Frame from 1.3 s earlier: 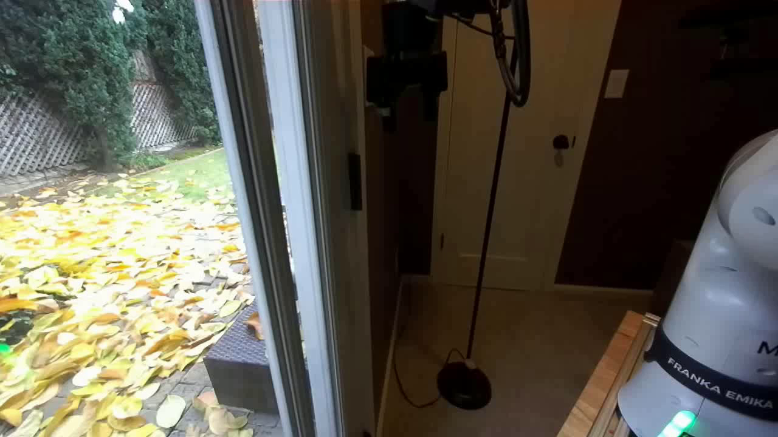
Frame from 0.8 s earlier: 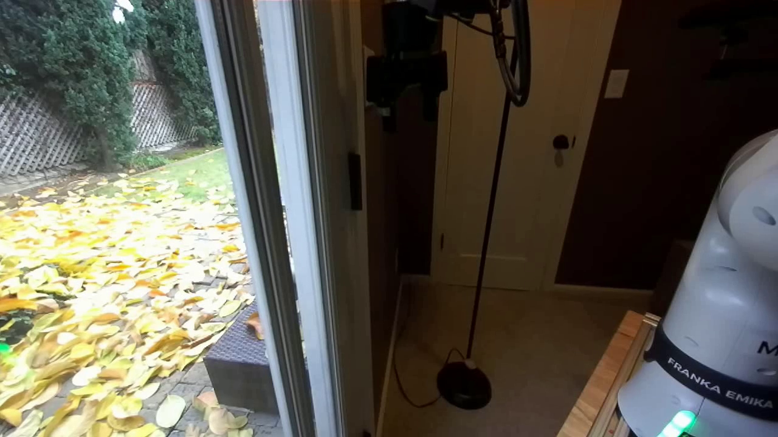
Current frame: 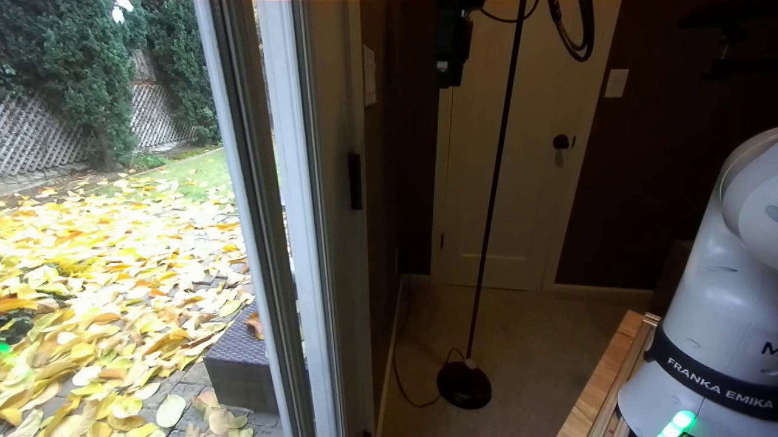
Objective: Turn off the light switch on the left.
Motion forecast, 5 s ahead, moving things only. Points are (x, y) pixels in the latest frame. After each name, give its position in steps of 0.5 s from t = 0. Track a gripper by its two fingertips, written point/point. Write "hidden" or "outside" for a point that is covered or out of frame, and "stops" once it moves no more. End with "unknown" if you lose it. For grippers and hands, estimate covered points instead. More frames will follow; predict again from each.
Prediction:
gripper: (455, 87)/(443, 89) (456, 59)/(458, 57) (418, 66)/(418, 66) (402, 70)/(402, 70) (383, 85)/(383, 85) (376, 85)/(376, 85) (375, 73)/(375, 73) (375, 75)/(375, 75) (417, 84)/(412, 85) (460, 83)/(440, 78) (474, 77)/(446, 72)

